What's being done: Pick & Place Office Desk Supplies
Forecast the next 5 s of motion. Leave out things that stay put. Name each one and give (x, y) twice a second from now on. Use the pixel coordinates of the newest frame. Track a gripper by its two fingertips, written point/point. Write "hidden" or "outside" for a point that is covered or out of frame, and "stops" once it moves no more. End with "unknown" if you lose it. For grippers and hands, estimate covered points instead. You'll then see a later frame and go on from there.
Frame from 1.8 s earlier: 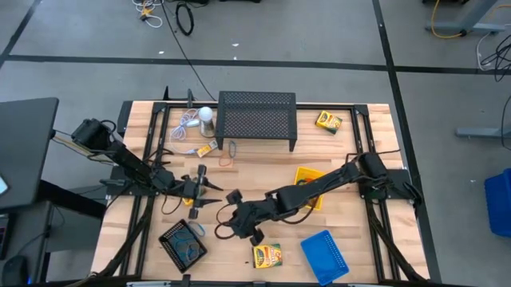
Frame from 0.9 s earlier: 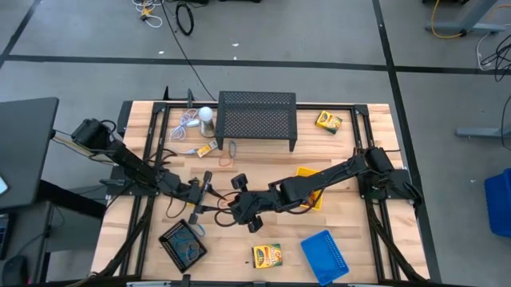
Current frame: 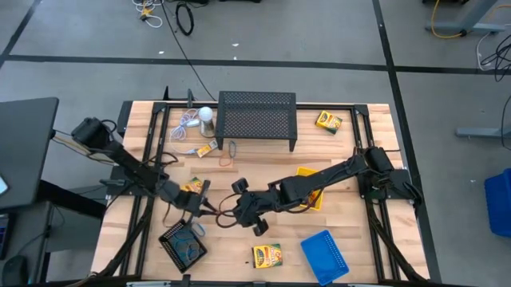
orange rubber band: (223, 212) hidden (190, 250) (189, 249) (189, 247) (186, 243) (184, 242) (183, 242) (183, 242) (183, 242) (186, 245)
robot's left gripper: (222, 215)/(221, 215) (197, 241)/(197, 241) (184, 244)/(183, 245) (186, 240)/(183, 247) (193, 227)/(191, 234) (191, 223)/(188, 230) (188, 227)/(187, 230) (181, 226)/(181, 226) (160, 232)/(160, 232) (158, 237)/(158, 237) (174, 245)/(174, 245)
robot's right gripper: (234, 212)/(233, 210) (242, 215)/(238, 207) (243, 215)/(239, 207) (244, 216)/(240, 207) (244, 216)/(240, 207) (244, 216)/(240, 208) (244, 216)/(240, 208) (246, 216)/(242, 207) (247, 216)/(243, 208) (254, 217)/(250, 208) (259, 215)/(256, 209)

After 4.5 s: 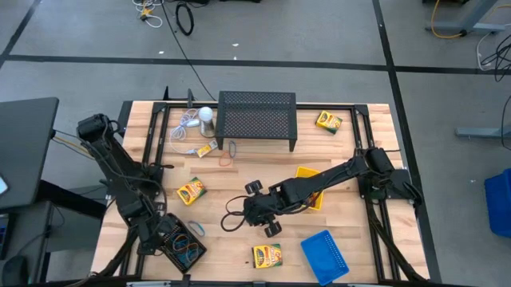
black mesh basket: (183, 246) (186, 249) (190, 252) (201, 249) (212, 241) (220, 231) (228, 220) stops
orange rubber band: (183, 242) (186, 245) (190, 248) (201, 248) (211, 241) (217, 232) (225, 222) stops
robot's left gripper: (158, 237)/(158, 237) (174, 245)/(174, 245) (193, 239)/(193, 239) (199, 241)/(199, 241) (215, 232)/(215, 232) (231, 218)/(231, 218) (247, 196)/(247, 196) (248, 171)/(248, 171) (233, 164)/(234, 169) (223, 161)/(224, 168) (224, 158)/(224, 168)
robot's right gripper: (254, 217)/(250, 208) (259, 215)/(256, 209) (261, 214)/(259, 208) (262, 214)/(259, 208) (261, 206)/(259, 200) (263, 204)/(261, 198) (263, 203)/(261, 197) (266, 199)/(265, 193) (249, 215)/(246, 209) (269, 184)/(267, 178) (279, 179)/(278, 173)

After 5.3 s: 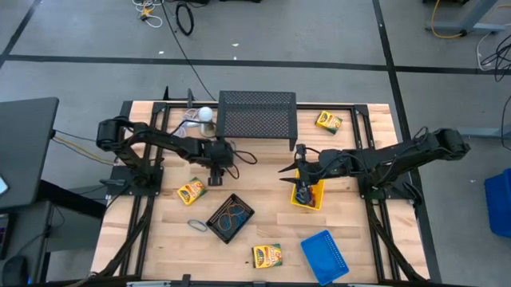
orange rubber band: hidden hidden hidden (226, 160) hidden hidden hidden (229, 206) (229, 215) (229, 221) (227, 221)
robot's left gripper: (223, 161)/(223, 168) (222, 165)/(222, 165) (224, 168)/(224, 168) (226, 171)/(226, 172) (222, 176)/(221, 182) (221, 176)/(220, 181) (221, 173)/(221, 173) (223, 188)/(223, 188) (224, 217)/(224, 218) (225, 218)/(221, 226) (207, 224)/(203, 232)

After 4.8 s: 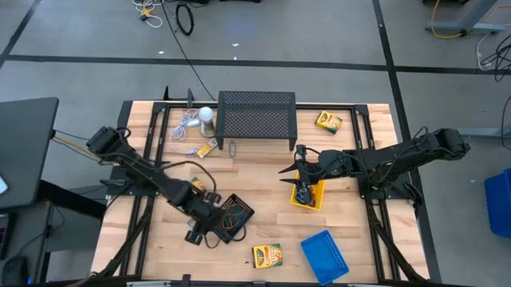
blue rubber band: (197, 226) hidden hidden hidden hidden (198, 231) (217, 231) (229, 225) (232, 214) stops
robot's left gripper: (215, 222)/(211, 231) (205, 223)/(202, 232) (197, 220)/(196, 229) (195, 221)/(194, 230) (194, 226)/(194, 228) (190, 242)/(190, 242) (210, 243)/(210, 243) (229, 221)/(229, 221) (224, 211)/(224, 211) (227, 208)/(225, 217) (226, 210)/(223, 221)

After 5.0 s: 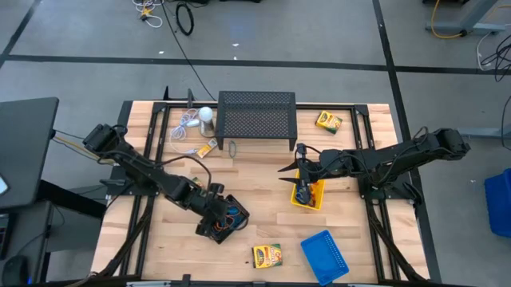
black mesh basket: (225, 219) (225, 219) (222, 215) (222, 214) (223, 214) (230, 221) (236, 224) (240, 226) stops
orange rubber band: (222, 221) (222, 221) (220, 218) (219, 216) (219, 216) (226, 222) (232, 225) stops
orange rubber band: (224, 222) (224, 222) (222, 218) (221, 217) (222, 217) (228, 224) (234, 227) (238, 229) stops
blue rubber band: (232, 214) (232, 214) (229, 210) (229, 210) (230, 210) (237, 216) (243, 219) (247, 222) stops
robot's left gripper: (226, 210)/(223, 221) (224, 202)/(222, 213) (219, 196)/(219, 202) (222, 199)/(222, 199) (211, 195)/(211, 195) (220, 210)/(220, 210) (239, 208)/(239, 208) (244, 168)/(244, 168) (234, 156)/(235, 163) (232, 152)/(232, 160) (234, 162)/(234, 162)

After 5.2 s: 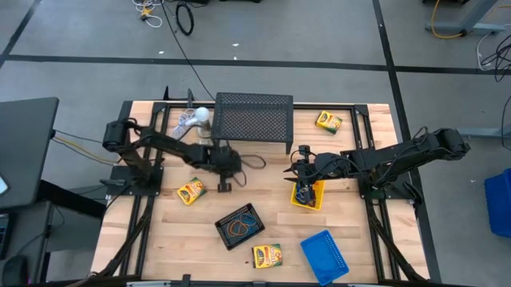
gray rubber band: hidden (239, 180) (237, 198) (237, 217) (237, 220) (238, 222) stops
robot's left gripper: (235, 172)/(235, 172) (236, 181)/(236, 181) (235, 205)/(235, 205) (230, 225)/(230, 225) (232, 236)/(232, 236) (238, 232)/(236, 235) (248, 214)/(246, 224) (244, 220)/(238, 230) (217, 172)/(216, 182) (210, 173)/(208, 182) (210, 172)/(209, 181)
robot's right gripper: (284, 178)/(283, 172) (284, 177)/(283, 171) (283, 177)/(283, 171) (282, 177)/(282, 170) (282, 177)/(282, 170) (282, 177)/(282, 170) (280, 180)/(280, 174) (278, 182)/(277, 176) (278, 188)/(278, 182) (289, 196)/(289, 189) (298, 212)/(296, 200)

